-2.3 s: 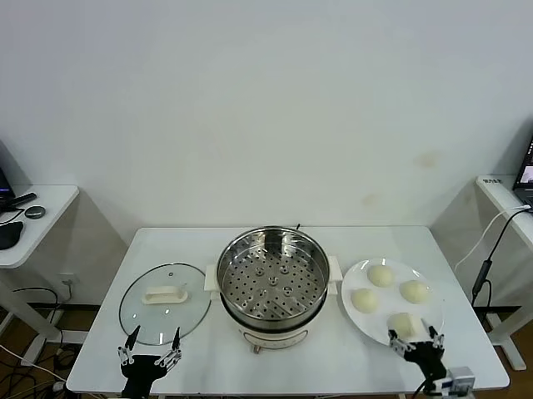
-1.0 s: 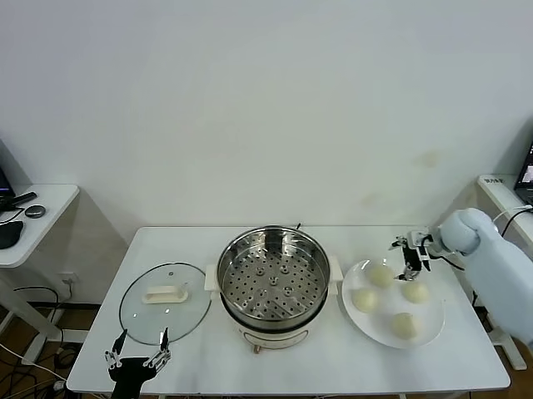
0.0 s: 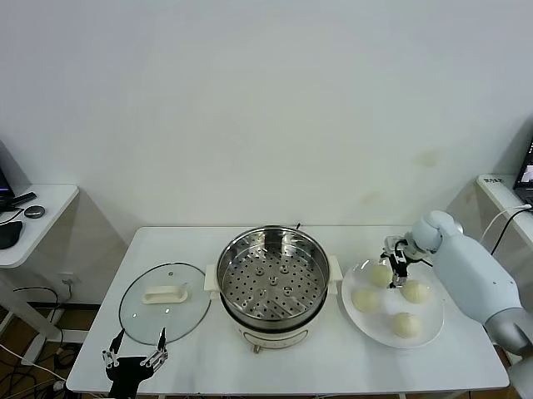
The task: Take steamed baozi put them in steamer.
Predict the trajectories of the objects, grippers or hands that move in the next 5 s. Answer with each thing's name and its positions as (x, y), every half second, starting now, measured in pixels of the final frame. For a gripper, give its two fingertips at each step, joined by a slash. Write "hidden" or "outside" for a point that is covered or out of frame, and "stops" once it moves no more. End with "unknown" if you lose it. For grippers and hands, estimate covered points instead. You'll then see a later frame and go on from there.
white baozi: (381, 275) (362, 254) (343, 232) (322, 218) (289, 229) (269, 243) (270, 253) stops
robot's left gripper: (124, 329)/(163, 328) (124, 327)/(163, 326) (124, 323)/(164, 322) (115, 330)/(156, 329) (113, 330)/(154, 328) (114, 328)/(155, 326) (116, 327)/(156, 324) (118, 327)/(158, 325) (122, 325)/(162, 323) (123, 330)/(162, 328) (121, 334)/(160, 332)
robot's right gripper: (380, 262)/(386, 288) (378, 267)/(382, 282) (368, 244)/(372, 258) (299, 203)/(311, 217) (266, 224)/(283, 230) (261, 245)/(278, 248) (258, 252)/(283, 256) (259, 236)/(288, 247) (301, 201)/(318, 229) (360, 241)/(369, 271) (368, 272)/(375, 300)

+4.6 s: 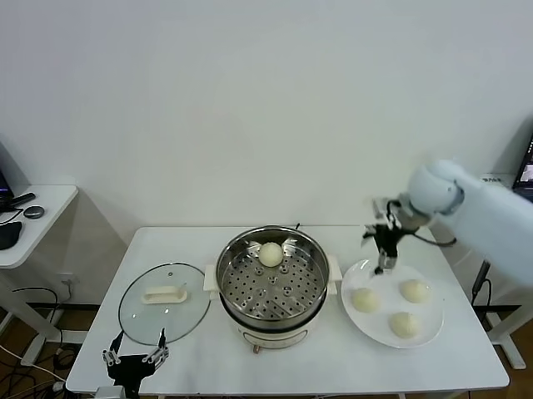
white baozi: (364, 300) (364, 300) (364, 300) (364, 300) (365, 296) (358, 273) (328, 247) (285, 259) (249, 270) (243, 276) (238, 281)
robot's left gripper: (122, 331)/(162, 329) (121, 334)/(161, 332) (124, 335)/(162, 333) (124, 336)/(163, 334) (126, 336)/(164, 334) (129, 327)/(167, 326) (129, 317)/(168, 318) (130, 313)/(169, 313) (132, 312)/(170, 312) stops
robot's right gripper: (363, 250)/(371, 280) (367, 275)/(374, 303) (364, 284)/(372, 312) (363, 287)/(370, 314) (363, 291)/(367, 310) (359, 266)/(363, 284) (319, 226)/(325, 245) (271, 246)/(276, 264) (244, 267)/(248, 284) (236, 271)/(240, 294) (254, 247)/(261, 276)

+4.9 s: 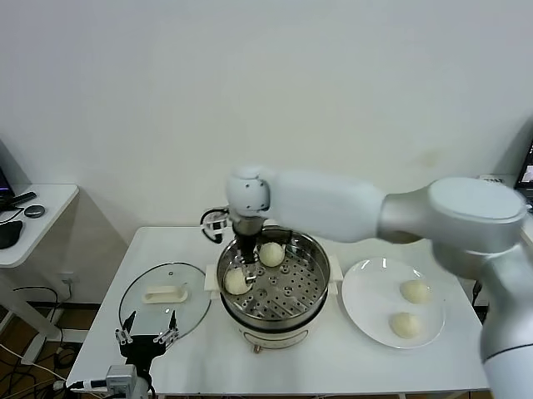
white baozi: (405, 325) (405, 325) (405, 325) (405, 325) (405, 325) (405, 325) (405, 323) (398, 307) (357, 252) (307, 252) (286, 276)
robot's left gripper: (135, 311)/(173, 310) (131, 314)/(169, 313) (130, 325)/(168, 323) (127, 328)/(165, 327) (126, 329)/(164, 328) (127, 329)/(165, 328) (129, 329)/(167, 328) (131, 328)/(169, 326) (124, 322)/(162, 322) (123, 318)/(163, 317) (125, 316)/(164, 315)
robot's right gripper: (245, 255)/(251, 284) (326, 223)/(335, 254) (388, 266)/(396, 297) (401, 295)/(410, 324) (399, 306)/(409, 334) (400, 311)/(410, 339) (401, 314)/(408, 334) (396, 304)/(401, 319) (350, 243)/(356, 258) (294, 245)/(309, 256) (273, 286)/(292, 287)

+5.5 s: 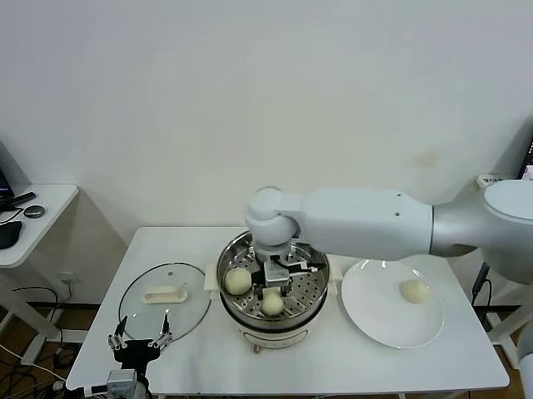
white baozi: (415, 291) (415, 291) (415, 291) (415, 291) (415, 291) (415, 291) (415, 291) (415, 291) (414, 288) (397, 267) (352, 243)
robot's left gripper: (127, 316)/(165, 314) (126, 315)/(165, 313) (129, 313)/(168, 311) (129, 316)/(167, 314) (126, 325)/(164, 323) (125, 329)/(162, 328) (125, 331)/(162, 330) (126, 332)/(163, 330) (128, 332)/(165, 330) (130, 329)/(167, 328) (134, 320)/(171, 321)
robot's right gripper: (263, 306)/(281, 304) (256, 307)/(289, 304) (272, 261)/(308, 272) (362, 218)/(376, 248) (407, 254)/(415, 281) (419, 275)/(427, 302) (414, 277)/(423, 303) (411, 278)/(420, 304) (412, 283)/(417, 300) (403, 264)/(406, 278) (343, 230)/(345, 245)

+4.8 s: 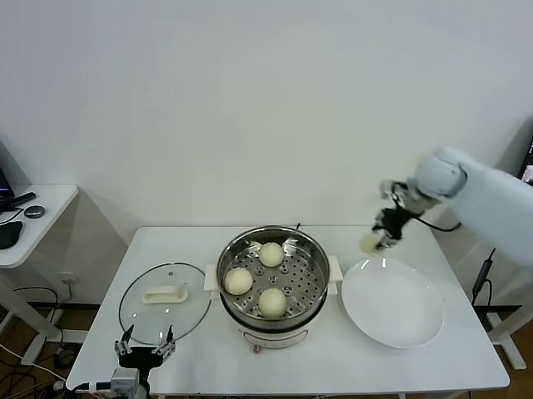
white baozi: (372, 243) (321, 244) (296, 258) (295, 265) (298, 268) stops
robot's left gripper: (133, 324)/(170, 325) (133, 319)/(170, 319) (132, 318)/(169, 318) (133, 318)/(170, 318) (133, 319)/(170, 318) (128, 316)/(166, 313) (119, 298)/(158, 296) (101, 277)/(141, 283) (141, 273)/(152, 291) (156, 278)/(160, 297) (155, 275)/(158, 294)
robot's right gripper: (368, 236)/(371, 251) (317, 237)/(319, 252) (294, 255)/(296, 270) (296, 262)/(298, 277) (301, 253)/(305, 280) (300, 206)/(297, 235) (332, 151)/(309, 172) (413, 208)/(384, 207) (433, 261)/(403, 254) (439, 277)/(409, 268) (441, 284)/(411, 275)

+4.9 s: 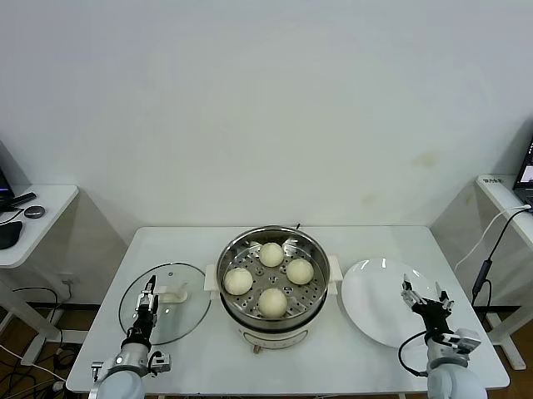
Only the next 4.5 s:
glass lid with white handle: (165, 303) (165, 303) (161, 301) (157, 299) (150, 295) (148, 284) (193, 275) (239, 267) (267, 266) (275, 270)
robot's left gripper: (156, 276)/(159, 295) (150, 267)/(154, 286) (149, 261)/(156, 280) (150, 269)/(154, 277) (139, 266)/(140, 269) (117, 252)/(118, 255) (136, 239)/(138, 242) (212, 229)/(214, 232) (257, 229)/(258, 232) (263, 234)/(264, 238)
robot's right gripper: (441, 282)/(410, 273) (443, 288)/(412, 278) (440, 289)/(409, 280) (437, 291)/(407, 282) (438, 288)/(407, 279) (443, 285)/(412, 277) (446, 288)/(414, 280) (452, 291)/(419, 282) (447, 291)/(414, 282) (442, 290)/(410, 282)

